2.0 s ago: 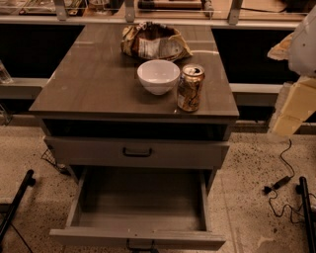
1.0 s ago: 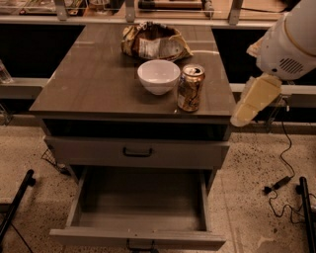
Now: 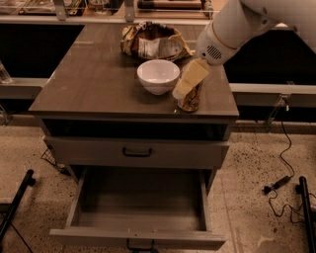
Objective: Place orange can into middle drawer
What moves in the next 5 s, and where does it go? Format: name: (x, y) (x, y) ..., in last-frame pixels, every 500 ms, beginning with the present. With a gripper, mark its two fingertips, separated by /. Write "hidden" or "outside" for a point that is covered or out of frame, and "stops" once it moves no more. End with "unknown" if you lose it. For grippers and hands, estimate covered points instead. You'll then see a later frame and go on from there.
orange can: (191, 87) (201, 87) (211, 86) (215, 89) (218, 92) (209, 105) (206, 147) (207, 167) (200, 183) (190, 193) (187, 188)
robot gripper: (176, 96)/(190, 53) (189, 92)/(198, 60) (202, 87)/(206, 67) (206, 91)/(212, 67) (210, 95)/(217, 66) (202, 107)/(208, 81) (203, 149)/(207, 124) (204, 169)/(207, 143) (198, 188)/(201, 162) (185, 200)/(189, 174) (181, 197)/(186, 170)

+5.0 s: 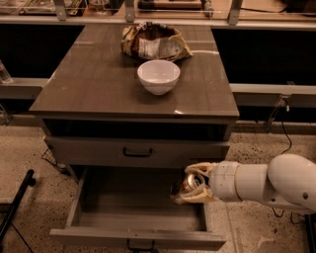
orange can: (187, 188) (176, 195) (165, 201) (165, 202) (162, 207) (160, 207) (159, 207) (159, 208) (158, 209) stops
robot gripper: (181, 197)/(186, 170) (172, 206)/(174, 179) (162, 215)/(161, 188) (162, 216)/(160, 190) (160, 219)/(157, 194) (158, 219)/(154, 195) (156, 218)/(152, 195) (158, 224)/(151, 190) (159, 230)/(150, 185) (162, 233)/(153, 180) (169, 231)/(162, 176)

